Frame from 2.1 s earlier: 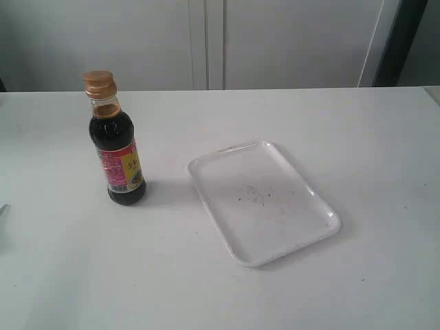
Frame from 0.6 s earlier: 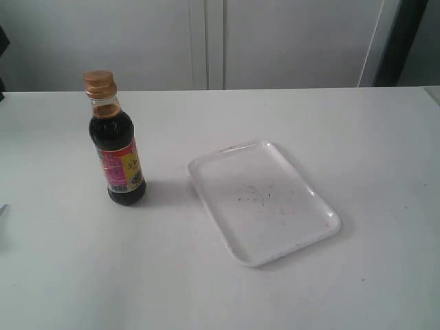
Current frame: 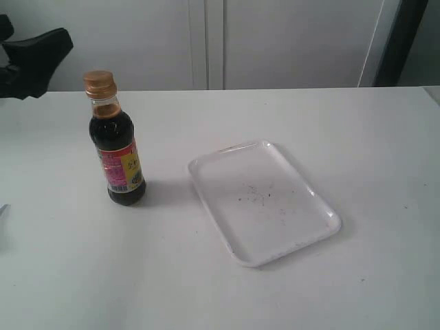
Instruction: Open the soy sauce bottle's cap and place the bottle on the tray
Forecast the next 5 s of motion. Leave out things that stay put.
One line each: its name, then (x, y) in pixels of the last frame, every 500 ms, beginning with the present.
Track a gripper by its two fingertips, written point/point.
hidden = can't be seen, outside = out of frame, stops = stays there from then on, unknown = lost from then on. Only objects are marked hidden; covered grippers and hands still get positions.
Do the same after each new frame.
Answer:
robot's left gripper: (16, 21)/(66, 26) (68, 34)/(116, 41) (88, 58)/(132, 65) (99, 78)/(141, 86) (106, 95)/(146, 108) (110, 112)/(149, 124) (111, 122)/(150, 136) (109, 134)/(149, 150) (111, 131)/(151, 145) (121, 135)/(148, 147) (121, 135)/(148, 147)

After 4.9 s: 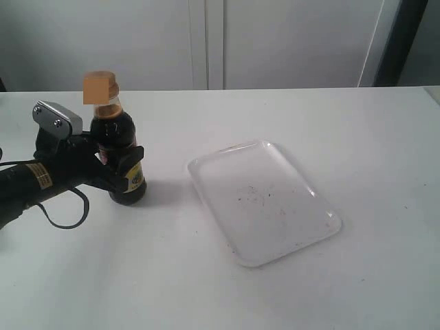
robot's right gripper: outside outside outside outside outside outside (309, 77)/(309, 77) (228, 98)/(228, 98) (184, 107)/(184, 107) (151, 107)/(151, 107) (132, 98)/(132, 98)

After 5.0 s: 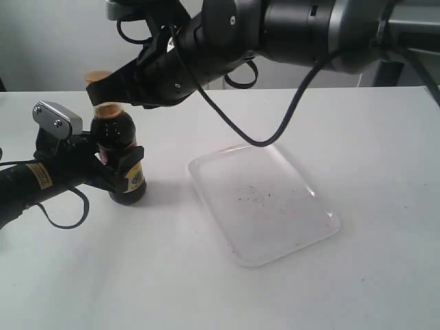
robot's right gripper: (132, 98)/(132, 98) (108, 97)/(108, 97) (89, 101)/(89, 101) (88, 95)/(88, 95) (91, 93)/(91, 93) (93, 99)/(93, 99) (93, 97)/(93, 97) (96, 93)/(96, 93) (113, 71)/(113, 71) (146, 40)/(146, 40) (200, 60)/(200, 60)

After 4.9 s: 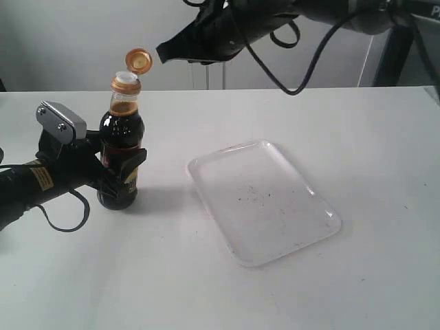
soy sauce bottle with orange flip cap: (122, 140) (118, 137) (123, 122) (165, 121) (204, 104) (227, 99) (246, 110) (254, 119) (260, 127) (263, 134) (258, 135)
robot's left gripper: (123, 133)/(150, 148) (121, 134)/(148, 149) (119, 110)/(148, 129) (166, 115)/(195, 139) (204, 93)/(236, 117) (227, 92)/(260, 111) (246, 105)/(280, 119) (255, 118)/(288, 135) (261, 114)/(293, 131) (260, 126)/(292, 143) (256, 128)/(288, 145)
robot's right gripper: (186, 58)/(186, 58) (252, 67)/(252, 67) (349, 80)/(349, 80) (398, 100)/(399, 100) (411, 109)/(411, 109) (401, 125)/(401, 125) (390, 137)/(390, 137) (387, 131)/(387, 131) (386, 128)/(386, 128) (384, 130)/(384, 130) (382, 137)/(382, 137)

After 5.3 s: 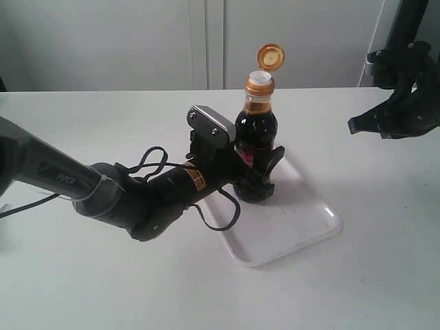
robot's left gripper: (254, 127)/(289, 146) (250, 115)/(297, 141) (251, 86)/(301, 115) (242, 71)/(295, 100) (246, 50)/(301, 80) outside/(316, 38) outside/(264, 2) (144, 59)/(147, 60) (77, 108)/(79, 109) (34, 131)/(36, 132) (14, 127)/(17, 128)
robot's right gripper: (382, 137)/(382, 137) (382, 137)/(382, 137) (382, 137)/(382, 137) (382, 137)/(382, 137) (380, 141)/(380, 141) (380, 142)/(381, 142) (380, 142)/(380, 142) (392, 146)/(392, 146) (417, 147)/(417, 147) (438, 178)/(438, 178) (439, 143)/(439, 143)

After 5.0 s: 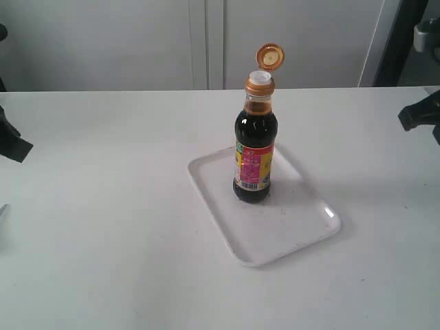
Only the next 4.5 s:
robot's left gripper: (14, 127)/(17, 128) outside outside outside outside outside outside outside outside outside
robot's right gripper: (439, 143)/(439, 143) outside outside outside outside outside stops

